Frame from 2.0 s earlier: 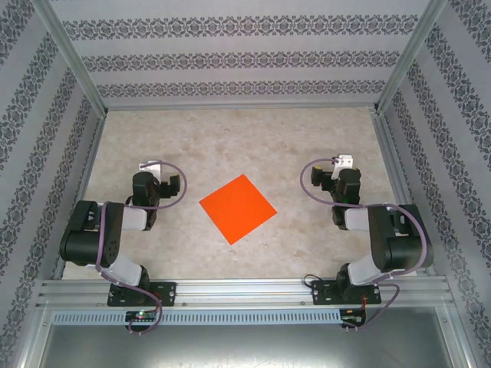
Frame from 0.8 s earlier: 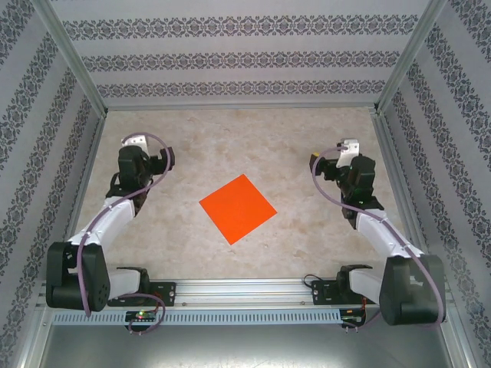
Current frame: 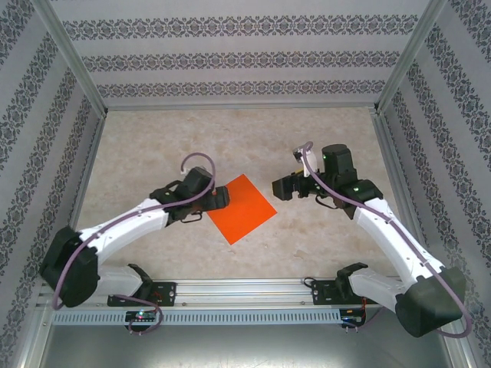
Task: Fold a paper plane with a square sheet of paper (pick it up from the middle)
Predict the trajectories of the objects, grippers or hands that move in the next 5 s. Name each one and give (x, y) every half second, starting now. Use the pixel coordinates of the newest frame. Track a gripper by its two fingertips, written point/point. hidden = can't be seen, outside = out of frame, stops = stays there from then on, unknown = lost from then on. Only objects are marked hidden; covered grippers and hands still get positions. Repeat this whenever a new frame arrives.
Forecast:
orange square paper sheet: (238, 209) (238, 209) (239, 208) (248, 201) (250, 190) (251, 186) stops
robot's left gripper: (197, 200)/(223, 196) (215, 209)/(242, 209) (216, 212)/(242, 216) (225, 195)/(248, 206) (228, 180)/(249, 192) (222, 173)/(244, 185) (190, 181)/(214, 184) (188, 189)/(211, 188) stops
robot's right gripper: (272, 184)/(292, 176) (273, 187)/(293, 180) (277, 186)/(298, 180) (281, 188)/(302, 182) (281, 186)/(303, 182) (274, 186)/(297, 184) (252, 184)/(277, 182) (239, 183)/(264, 181) (242, 186)/(266, 184) (239, 187)/(263, 185) (240, 186)/(262, 184)

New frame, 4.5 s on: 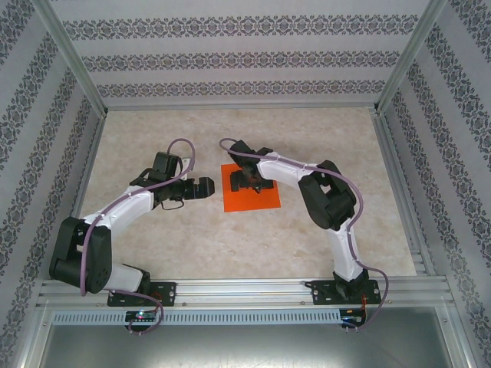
orange square paper sheet: (250, 186) (250, 186) (250, 185) (248, 182) (231, 174) (243, 192) (247, 193) (251, 195) (255, 196) (257, 197) (259, 198)
robot's left gripper: (190, 190)/(212, 188) (191, 192)/(213, 190) (192, 192)/(213, 190) (189, 192)/(211, 190) (185, 182)/(208, 179) (211, 193)/(226, 188) (234, 200)/(243, 198) (238, 204)/(246, 203) (242, 203)/(250, 202) (244, 204)/(253, 202) (243, 197)/(252, 196)
robot's right gripper: (239, 187)/(263, 185) (240, 186)/(262, 184) (244, 184)/(257, 183) (243, 180)/(248, 180) (234, 177)/(238, 178) (245, 191)/(249, 193) (249, 193)/(254, 196) (253, 196)/(262, 200) (259, 195)/(269, 198) (263, 198)/(273, 200) (267, 200)/(274, 201)

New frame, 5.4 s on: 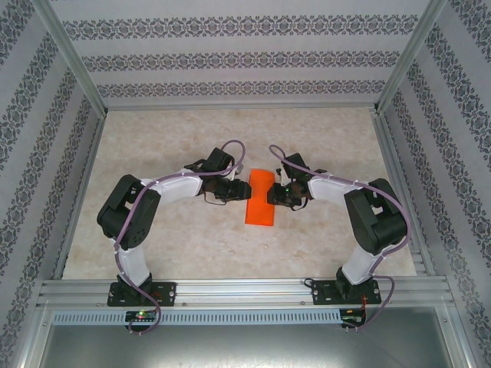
robot's left gripper: (241, 198)/(250, 197) (241, 197)/(250, 196) (240, 198)/(249, 197) (239, 196)/(248, 195) (238, 191)/(247, 190) (236, 190)/(245, 188) (235, 188)/(244, 186) (235, 187)/(244, 186) (236, 188)/(244, 186) (239, 192)/(246, 191) (241, 192)/(249, 190)

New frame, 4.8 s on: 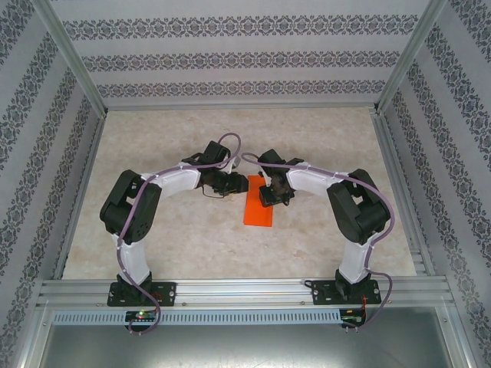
robot's left gripper: (241, 192)/(248, 190) (243, 191)/(249, 190) (248, 193)/(254, 192) (250, 195)/(255, 194) (251, 197)/(256, 196) (252, 198)/(257, 197) (252, 196)/(258, 195) (252, 197)/(257, 196) (252, 195)/(257, 194) (249, 191)/(255, 190) (245, 190)/(251, 190)

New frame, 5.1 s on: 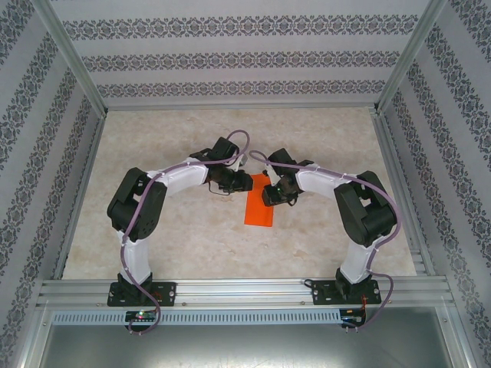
robot's left gripper: (245, 190)/(251, 189) (246, 190)/(252, 190) (250, 193)/(255, 192) (252, 199)/(256, 199) stops
robot's right gripper: (267, 202)/(275, 200) (267, 203)/(275, 201) (267, 203)/(275, 201) (267, 203)/(275, 201) (266, 203)/(275, 201) (272, 195)/(283, 195) (264, 197)/(268, 198) (271, 199)/(274, 200) (269, 191)/(272, 192) (271, 190)/(274, 191) (271, 179)/(275, 181)

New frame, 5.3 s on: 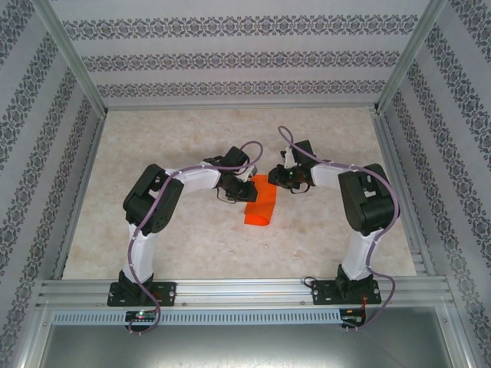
robot's right gripper: (269, 180)/(273, 181) (274, 178)/(277, 180) (281, 177)/(285, 179) (265, 195)/(269, 197) (267, 206)/(270, 207) (270, 206)/(273, 207) (264, 213)/(267, 214) (272, 222)/(275, 223) (258, 215)/(261, 216) (262, 226)/(265, 227) (260, 222)/(264, 223)

